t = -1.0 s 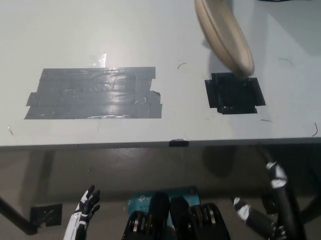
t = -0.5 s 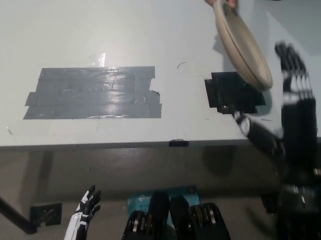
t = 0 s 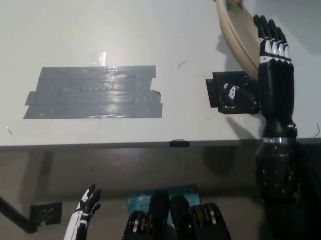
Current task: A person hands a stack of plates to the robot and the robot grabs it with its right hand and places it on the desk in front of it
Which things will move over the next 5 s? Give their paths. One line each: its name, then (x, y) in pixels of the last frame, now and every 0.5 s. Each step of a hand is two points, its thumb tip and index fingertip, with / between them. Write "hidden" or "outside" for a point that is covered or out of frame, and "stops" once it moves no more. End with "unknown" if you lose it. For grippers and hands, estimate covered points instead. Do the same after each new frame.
stack of beige paper plates: (244, 39) (240, 37) (242, 39) (240, 40) (248, 33) (246, 63) (245, 84) (240, 79) (237, 78) stops
left robot hand: (100, 205)/(94, 184) (100, 204)/(95, 184) (100, 203)/(95, 183) (100, 203)/(95, 182) (100, 200)/(95, 180) (102, 196)/(97, 176) (103, 194)/(98, 173) (103, 195)/(99, 174) (103, 198)/(99, 177) (104, 197)/(100, 176) (105, 192)/(102, 170)
right robot hand: (225, 84)/(256, 16) (221, 70)/(250, 8) (225, 73)/(236, 34) (228, 57)/(246, 42) (236, 40)/(261, 29) (238, 75)/(251, 64) (244, 105)/(243, 98) (239, 106)/(237, 85) (235, 117)/(232, 71) (230, 133)/(231, 79) (244, 128)/(254, 68)
human hand: (241, 7)/(217, 2) (238, 6)/(218, 1) (237, 4)/(217, 2) (228, 6)/(212, 25) outside outside outside outside outside outside outside

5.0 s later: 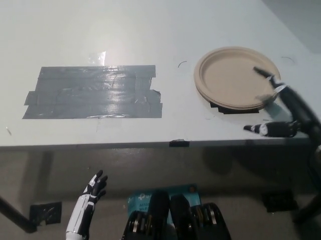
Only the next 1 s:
left robot hand: (105, 192)/(102, 170) (107, 181)/(103, 160) (106, 185)/(102, 164)
right robot hand: (244, 128)/(254, 68) (241, 157)/(259, 77) (229, 191)/(251, 131)

